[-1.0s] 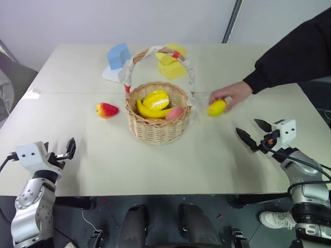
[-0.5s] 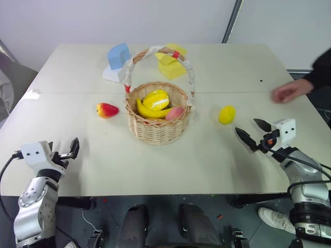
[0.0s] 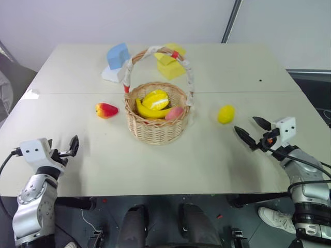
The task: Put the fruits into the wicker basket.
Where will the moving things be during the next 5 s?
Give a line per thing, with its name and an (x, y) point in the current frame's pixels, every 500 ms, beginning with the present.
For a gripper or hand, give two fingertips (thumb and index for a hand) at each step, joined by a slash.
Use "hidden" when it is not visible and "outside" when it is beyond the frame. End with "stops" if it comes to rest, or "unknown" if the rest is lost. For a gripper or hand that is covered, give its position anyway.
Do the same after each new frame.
red and yellow pear: (107, 110) (107, 110) (107, 110) (110, 109) (105, 91) (136, 94) (150, 100) (162, 104) hidden hidden hidden
yellow lemon: (227, 114) (227, 114) (227, 114) (227, 114) (231, 115) (231, 114) (231, 112) (233, 106) (177, 105) (159, 105) (157, 109)
left gripper: (51, 139)/(77, 135) (72, 121)/(94, 118) (93, 103)/(111, 102) (99, 106)/(114, 109) (96, 87)/(111, 95) (124, 90)/(140, 103) (136, 97)/(152, 113) (141, 102)/(158, 121) (122, 107)/(138, 124) (125, 108)/(141, 125) (133, 108)/(149, 126)
right gripper: (234, 126)/(252, 117) (211, 130)/(224, 111) (188, 134)/(195, 105) (183, 136)/(190, 106) (189, 133)/(197, 104) (202, 126)/(210, 105) (214, 119)/(223, 104) (225, 110)/(234, 101) (171, 114)/(183, 99) (162, 107)/(174, 96) (176, 97)/(184, 92)

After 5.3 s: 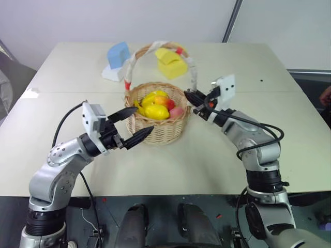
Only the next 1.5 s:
red and yellow pear: (164, 103) (223, 88) (249, 87) (250, 88)
yellow lemon: (156, 112) (206, 88) (228, 84) (229, 85)
wicker basket: (159, 102) (221, 84) (246, 81) (247, 82)
yellow banana: (151, 112) (209, 94) hidden hidden
yellow starfruit: (155, 100) (217, 84) (241, 82) (241, 83)
pink peach: (176, 113) (233, 99) (254, 98) (254, 99)
left gripper: (138, 107)/(154, 126) (143, 107)/(159, 126) (139, 111)/(155, 128) (107, 121)/(126, 131)
right gripper: (184, 91)/(190, 90) (248, 79)/(254, 77) (264, 80)/(287, 82) (218, 119)/(236, 107)
human hand: (324, 105)/(320, 99) outside outside (329, 81)/(322, 73)

